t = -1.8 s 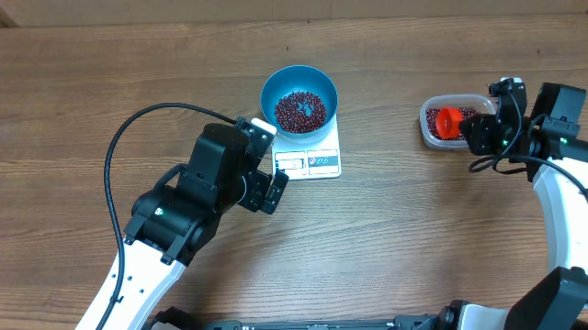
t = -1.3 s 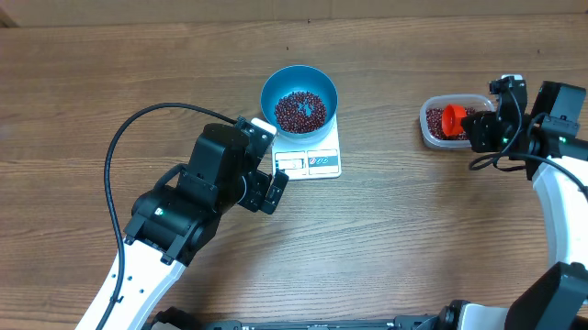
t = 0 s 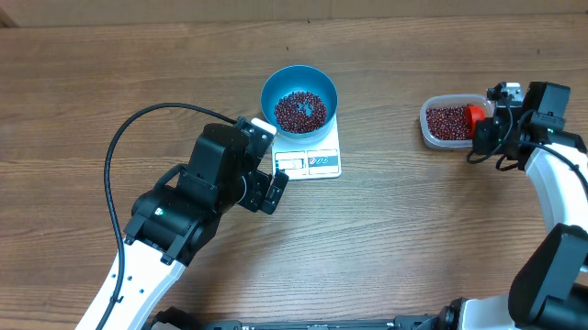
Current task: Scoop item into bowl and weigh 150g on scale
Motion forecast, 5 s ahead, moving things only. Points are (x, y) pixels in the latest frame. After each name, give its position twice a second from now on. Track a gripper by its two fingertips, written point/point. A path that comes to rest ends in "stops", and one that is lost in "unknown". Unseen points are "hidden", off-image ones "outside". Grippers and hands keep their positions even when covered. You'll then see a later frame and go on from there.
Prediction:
red measuring scoop: (475, 119) (466, 121) (457, 124) (451, 125) (447, 121) (447, 121) (446, 120) (448, 120) (456, 118) (459, 118) (445, 109)
robot's right gripper: (479, 132)/(479, 132) (468, 132)/(468, 132) (461, 134)/(461, 134) (455, 135)/(455, 135) (445, 132)/(445, 132) (452, 132)/(452, 132) (452, 131)/(452, 131) (458, 133)/(458, 133) (471, 131)/(471, 131) (474, 135)/(474, 135) (473, 127)/(473, 127)

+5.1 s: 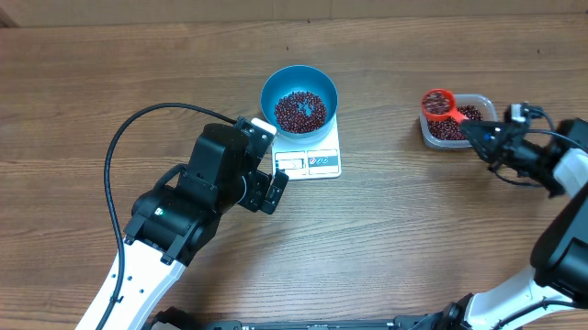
red measuring scoop: (442, 106) (390, 108) (355, 97) (325, 89) (312, 88) (312, 85) (314, 84) (317, 87) (317, 84) (324, 70) (353, 66)
robot's right gripper: (464, 126)/(464, 126) (414, 124)/(414, 124) (380, 110)/(380, 110) (346, 100)/(346, 100) (338, 102)/(338, 102) (339, 100)/(339, 100) (341, 99)/(341, 99) (341, 94)/(342, 92) (339, 93)/(339, 93) (351, 63)/(351, 63) (388, 62)/(388, 62)

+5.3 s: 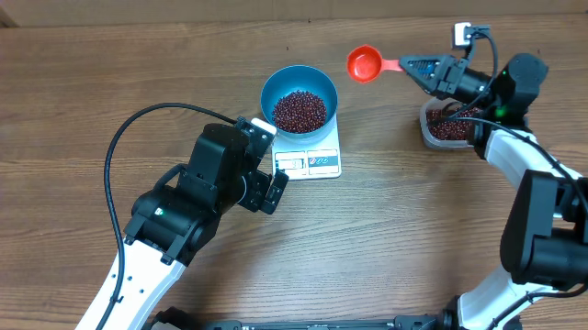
red measuring scoop: (369, 64) (390, 65) (416, 71) (454, 97) (462, 111) (469, 125) (472, 131) (466, 130) (457, 127) stops
robot's right gripper: (407, 60)/(407, 60) (428, 58)/(428, 58) (446, 68)/(446, 68) (489, 94)/(489, 94) (499, 106)/(499, 106) (482, 118)/(482, 118) (486, 118)/(486, 118) (466, 120)/(466, 120) (451, 116)/(451, 116) (458, 120)/(458, 120) (457, 126)/(457, 126)

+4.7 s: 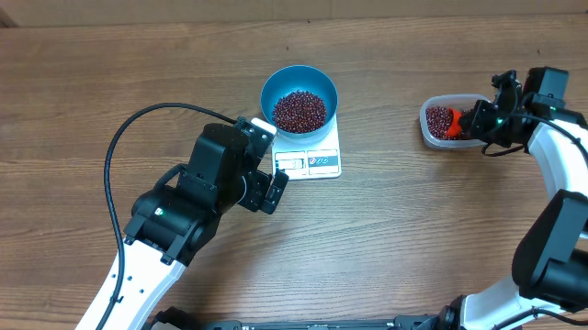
red measuring scoop: (455, 124) (455, 122) (455, 121) (458, 122) (459, 118) (450, 108) (434, 93) (397, 88) (351, 82) (321, 77) (316, 78)
robot's right gripper: (462, 123)/(462, 123) (453, 127)/(453, 127) (461, 130)/(461, 130) (468, 134)/(468, 134) (472, 128)/(472, 129) (470, 121)/(470, 121) (450, 108)/(450, 108) (417, 101)/(417, 101) (372, 92)/(372, 92) (339, 86)/(339, 86) (338, 88)/(338, 88)

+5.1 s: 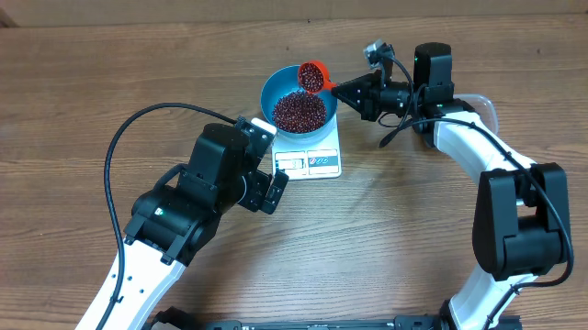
red measuring scoop: (316, 78) (315, 77) (314, 77) (314, 79) (314, 81) (315, 81) (336, 82) (393, 86) (462, 91) (466, 103) hidden
robot's right gripper: (338, 88)/(338, 88) (338, 88)/(338, 88) (338, 88)/(338, 88) (338, 91)/(338, 91) (338, 91)/(338, 91) (338, 91)/(338, 91) (359, 96)/(359, 96) (402, 108)/(402, 108) (460, 110)/(460, 110) (467, 126)/(467, 126) (459, 127)/(459, 127)

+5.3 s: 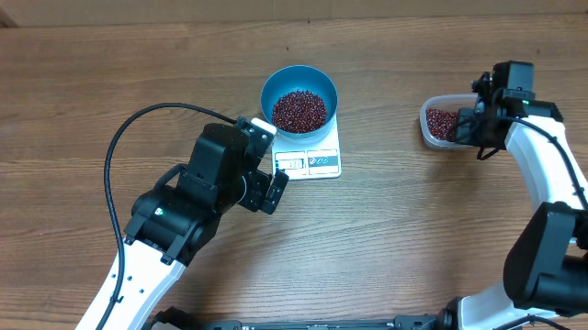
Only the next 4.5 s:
red measuring scoop: hidden hidden (442, 122) (443, 122) (444, 122) (444, 122) (445, 123) (456, 126) (459, 124) (448, 123)
robot's right gripper: (466, 133)/(466, 133) (447, 132)/(447, 132) (445, 133)/(445, 133) (449, 135)/(449, 135) (445, 132)/(445, 132) (451, 136)/(451, 136) (451, 136)/(451, 136) (467, 142)/(467, 142) (472, 139)/(472, 139) (466, 142)/(466, 142)

